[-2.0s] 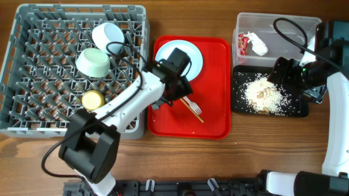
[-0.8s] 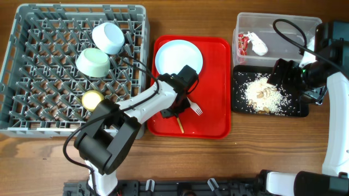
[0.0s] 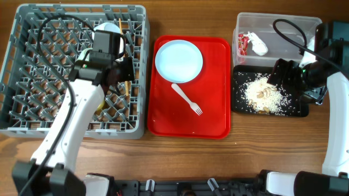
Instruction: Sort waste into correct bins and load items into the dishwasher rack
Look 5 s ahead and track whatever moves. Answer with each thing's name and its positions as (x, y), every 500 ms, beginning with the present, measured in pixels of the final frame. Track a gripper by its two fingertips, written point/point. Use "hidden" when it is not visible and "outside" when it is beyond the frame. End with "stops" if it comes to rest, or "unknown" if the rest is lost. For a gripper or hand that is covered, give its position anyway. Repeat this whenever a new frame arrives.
wooden chopstick: (124, 58) (130, 71) (131, 74) stops
white plastic fork: (187, 99) (187, 99) (187, 99) hidden (183, 100) (158, 80) (139, 64) hidden (139, 68) stops
light blue plate: (179, 61) (179, 61) (179, 60) (181, 57) (181, 57) (181, 57) (181, 57) (181, 57) (181, 57) (178, 57) (152, 48)
robot's left gripper: (126, 68)/(126, 68) (132, 65)/(146, 65) (188, 108)/(201, 105) (190, 112)/(192, 111) (184, 111)/(184, 111) (129, 72)/(130, 72) (126, 73)/(134, 72) (186, 52)/(203, 62) (192, 76)/(198, 81) (194, 79)/(194, 79) (178, 42)/(178, 42)

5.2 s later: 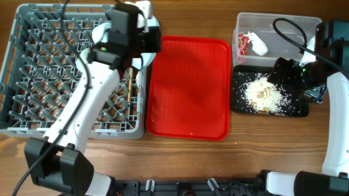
light blue plate: (136, 42) (140, 47) (138, 53) stops
robot's left gripper: (161, 35)/(161, 35) (139, 32)/(140, 31) (98, 67)/(124, 56) (94, 90)/(122, 83) (92, 112)/(123, 111) (92, 112)/(123, 111) (92, 112)/(123, 111) (92, 112)/(123, 111) (83, 116)/(114, 111) (88, 103)/(117, 103) (89, 103)/(118, 104)
robot's right gripper: (268, 80)/(298, 94) (268, 81)/(298, 94) (242, 48)/(270, 54) (243, 69)/(274, 72) (260, 112)/(293, 113) (264, 100)/(299, 98) (256, 96)/(286, 95) (248, 100)/(277, 99) stops

